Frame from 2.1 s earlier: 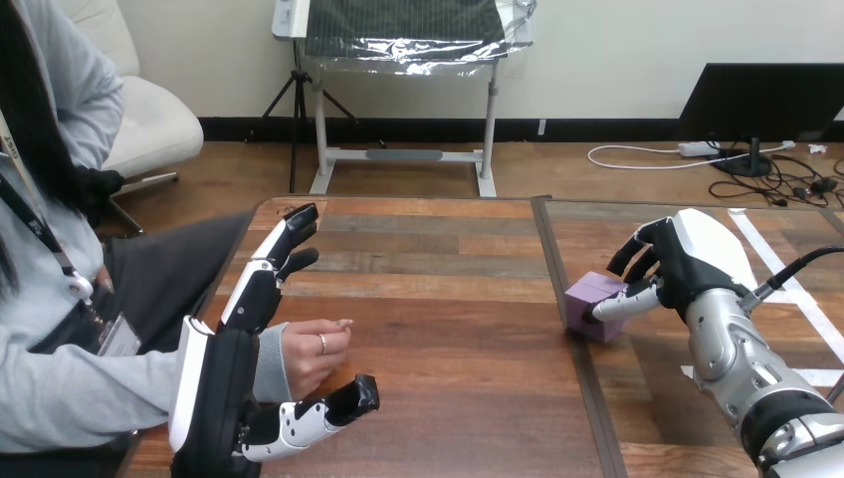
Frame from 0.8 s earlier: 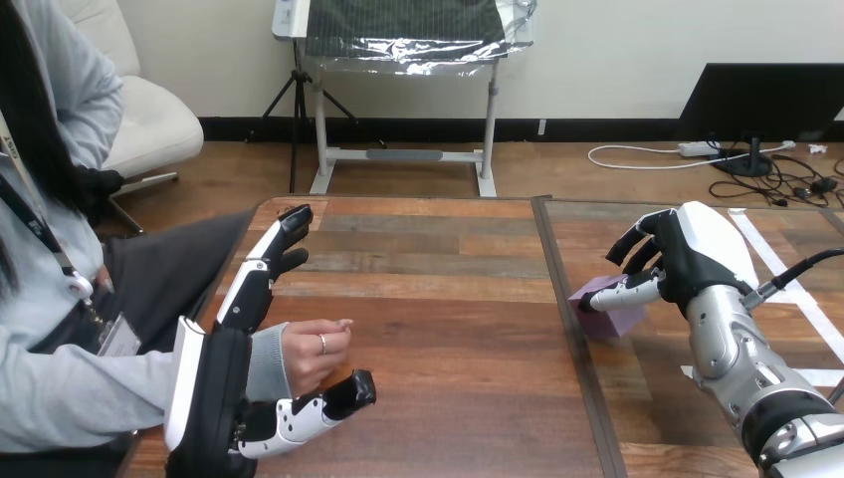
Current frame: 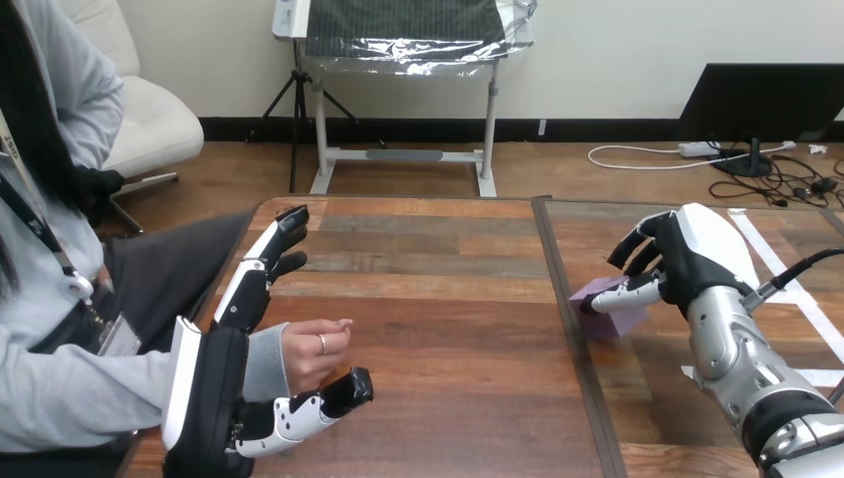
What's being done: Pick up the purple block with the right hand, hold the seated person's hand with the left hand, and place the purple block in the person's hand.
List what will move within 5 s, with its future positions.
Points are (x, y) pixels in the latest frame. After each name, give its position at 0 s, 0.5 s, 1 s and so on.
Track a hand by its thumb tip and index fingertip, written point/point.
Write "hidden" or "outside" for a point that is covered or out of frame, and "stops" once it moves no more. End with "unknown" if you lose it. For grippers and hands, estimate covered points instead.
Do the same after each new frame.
purple block: (608, 309) (611, 314) (624, 331) (636, 346) (638, 353) stops
right robot hand: (582, 305)/(611, 263) (587, 318)/(612, 267) (580, 319)/(616, 263) (572, 318)/(617, 259) (571, 318)/(618, 259) (571, 322)/(616, 261) (563, 316)/(611, 259) (555, 310)/(605, 256) (550, 302)/(603, 248) (555, 287)/(608, 224) (563, 280)/(612, 209)

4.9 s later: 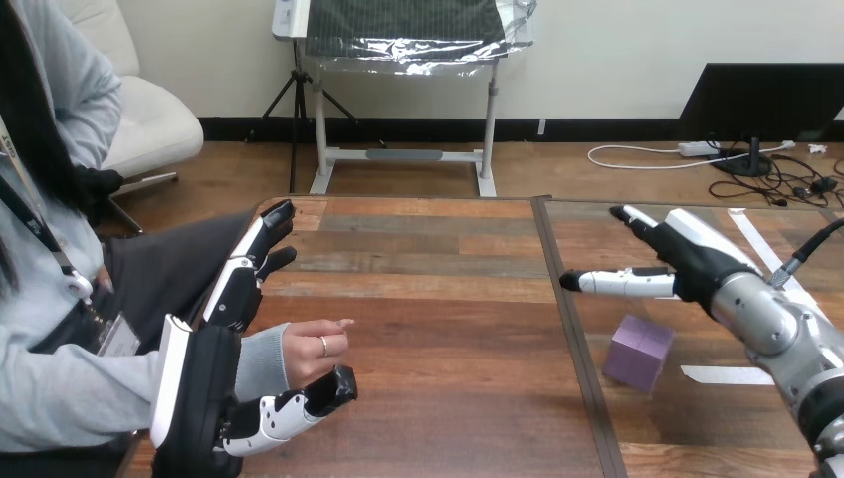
purple block: (638, 354) (638, 354) (638, 354) (638, 354) (638, 354) (638, 354) (640, 353) (642, 352) (650, 350) stops
left robot hand: (353, 383)/(291, 205) (352, 383)/(289, 203) (350, 382)/(285, 202) (344, 382)/(283, 201) (340, 381)/(277, 196) (336, 381)/(270, 191) stops
right robot hand: (561, 280)/(611, 210) (571, 281)/(617, 203) (575, 294)/(622, 217) (579, 325)/(624, 241) (583, 343)/(626, 257) (586, 357)/(628, 272) (593, 365)/(632, 278) (604, 367)/(636, 279) (617, 376)/(637, 289) (623, 378)/(641, 307) (625, 377)/(650, 311)

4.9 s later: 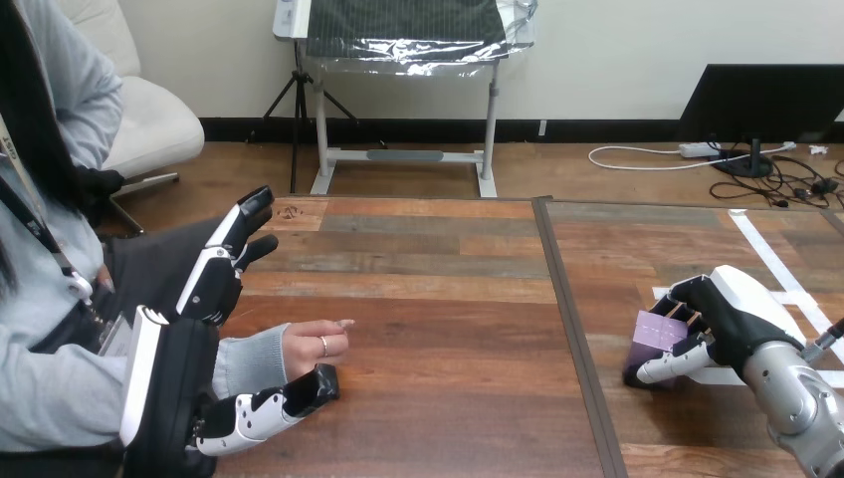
purple block: (657, 349) (655, 347) (648, 342) (639, 337) (634, 327) (623, 310) (599, 292) (582, 276) (572, 261) (560, 249) (549, 241)
left robot hand: (335, 380)/(269, 190) (337, 379)/(270, 188) (339, 374)/(270, 185) (351, 372)/(284, 192) (362, 372)/(291, 205) (359, 375)/(287, 223) (345, 379)/(277, 232) (326, 386)/(263, 239) (307, 397)/(254, 249) (290, 405)/(256, 261) (276, 410)/(261, 277)
right robot hand: (625, 378)/(650, 312) (622, 376)/(648, 310) (615, 371)/(643, 306) (605, 364)/(634, 301) (600, 351)/(630, 292) (588, 333)/(620, 276) (564, 315)/(597, 259) (545, 299)/(581, 243) (535, 283)/(571, 228) (524, 271)/(560, 215) (512, 262)/(550, 205)
person's hand: (353, 322)/(342, 331) (353, 321)/(342, 331) (353, 322)/(342, 332) (358, 326)/(346, 336) (365, 332)/(351, 341) (367, 336)/(353, 344) (370, 337)/(354, 345) (371, 337)/(355, 346) (372, 337)/(356, 346) stops

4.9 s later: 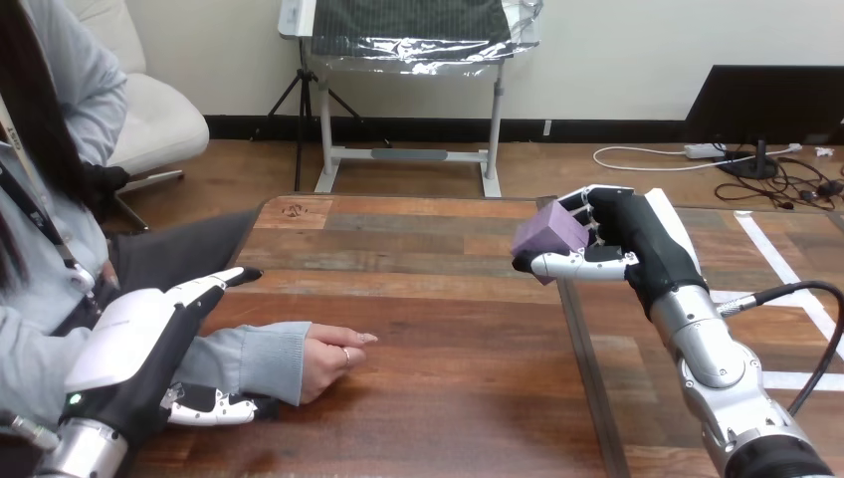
purple block: (550, 242) (543, 236) (536, 231) (530, 223) (527, 222) (525, 223) (523, 224) (522, 224) (519, 225) (515, 227) (510, 230)
left robot hand: (278, 409)/(261, 273) (265, 415)/(258, 290) (252, 420)/(255, 307) (241, 412)/(249, 310) (235, 405)/(239, 318) (231, 401)/(231, 327) (229, 399)/(225, 335) (229, 399)/(221, 339) (230, 400)/(219, 341) stops
right robot hand: (513, 263)/(551, 206) (506, 259)/(545, 200) (500, 256)/(538, 194) (494, 248)/(532, 184) (490, 247)/(528, 181) (488, 248)/(527, 182) (487, 250)/(526, 182) (486, 250)/(524, 183) (483, 251)/(521, 184) (478, 252)/(516, 186) (474, 255)/(511, 189)
person's hand: (377, 339)/(360, 349) (378, 341)/(361, 349) (378, 342)/(361, 350) (378, 343)/(361, 351) (381, 344)/(362, 352) (380, 345)/(362, 353) (378, 344)/(361, 353) (376, 342)/(360, 352) (373, 337)/(359, 348) (370, 329)/(360, 349) (371, 318)/(368, 360)

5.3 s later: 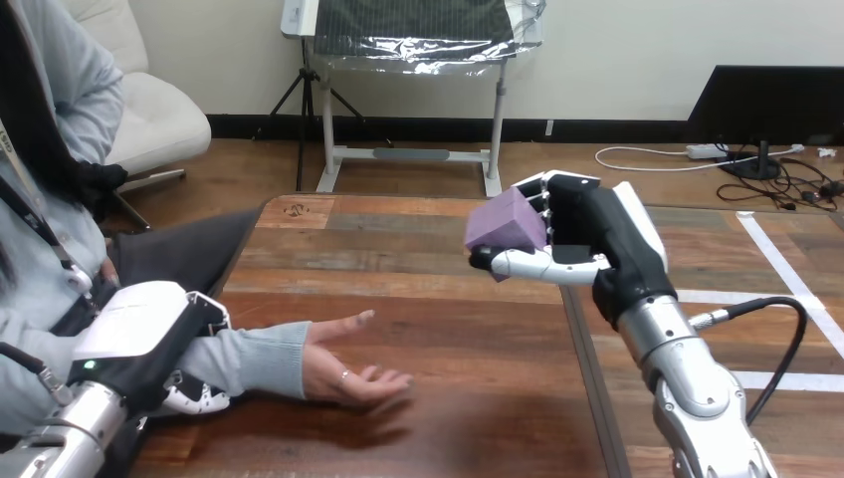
purple block: (505, 232) (484, 243) (468, 259) (454, 284) (439, 298) (423, 310) (415, 316) (417, 314) stops
left robot hand: (243, 397)/(228, 339) (260, 400)/(247, 337) (273, 405)/(262, 335) (283, 405)/(272, 335) (295, 396)/(283, 326) (301, 393)/(289, 324) (299, 395)/(289, 325) (302, 393)/(291, 323) (304, 390)/(292, 320) (306, 388)/(294, 318) (310, 387)/(301, 313)
right robot hand: (470, 257)/(506, 191) (448, 269)/(487, 201) (433, 285)/(470, 217) (421, 312)/(455, 243) (405, 327)/(438, 256) (390, 345)/(422, 267) (382, 354)/(414, 272) (383, 352)/(415, 271) (384, 350)/(417, 269) (385, 349)/(418, 268) (385, 351)/(401, 271)
person's hand: (373, 313)/(377, 368) (386, 302)/(402, 371) (389, 292)/(422, 370) (389, 284)/(439, 362) (401, 269)/(462, 341) (417, 279)/(464, 339) (409, 287)/(456, 346) (411, 284)/(454, 346) (412, 282)/(452, 347) stops

